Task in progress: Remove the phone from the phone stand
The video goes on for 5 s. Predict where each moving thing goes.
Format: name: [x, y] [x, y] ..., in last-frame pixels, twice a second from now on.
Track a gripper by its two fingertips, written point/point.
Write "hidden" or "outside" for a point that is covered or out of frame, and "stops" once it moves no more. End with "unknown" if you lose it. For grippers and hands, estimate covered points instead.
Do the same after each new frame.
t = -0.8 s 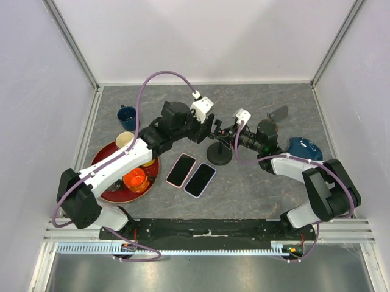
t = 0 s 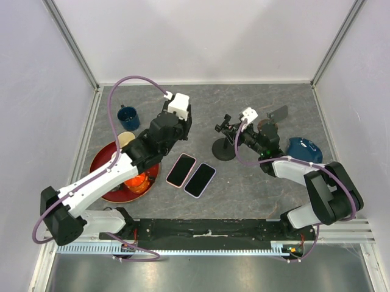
black phone: [188, 122] [186, 133] [186, 140] [183, 142] [178, 142] [178, 144] [180, 149] [202, 151] [224, 167] [224, 176] [218, 178]
black clamp phone stand with round base: [224, 139] [229, 129] [232, 123] stops
robot's left gripper: [185, 119]/[188, 120] [179, 134]/[182, 134] [182, 138]/[185, 139] [179, 139]/[182, 139] [172, 143]/[174, 142] [175, 148]/[177, 147] [174, 149]/[180, 145] [132, 140]/[152, 135] [126, 139]/[149, 140] stops
robot's right gripper: [223, 130]/[228, 126] [230, 113]/[235, 110] [229, 115]/[244, 107] [220, 125]/[238, 110] [183, 169]/[195, 148] [179, 163]/[191, 146] [188, 155]/[188, 154] [205, 158]/[206, 157] [231, 178]/[232, 178] [223, 186]/[224, 186] [215, 184]/[216, 184]

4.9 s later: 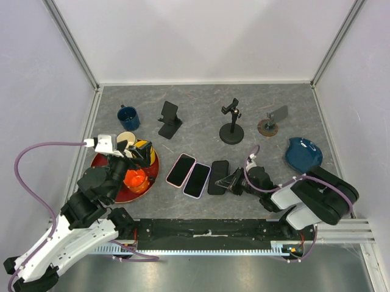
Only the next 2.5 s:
robot's left gripper: [128, 140]/[150, 141] [131, 140]/[154, 142] [135, 140]/[157, 140] [123, 141]/[145, 137] [79, 148]/[101, 142] [68, 155]/[89, 149]
robot's right gripper: [216, 184]/[217, 184] [209, 181]/[218, 187] [222, 175]/[240, 177] [260, 138]/[282, 142] [310, 137]/[334, 146] [313, 143]/[338, 153]

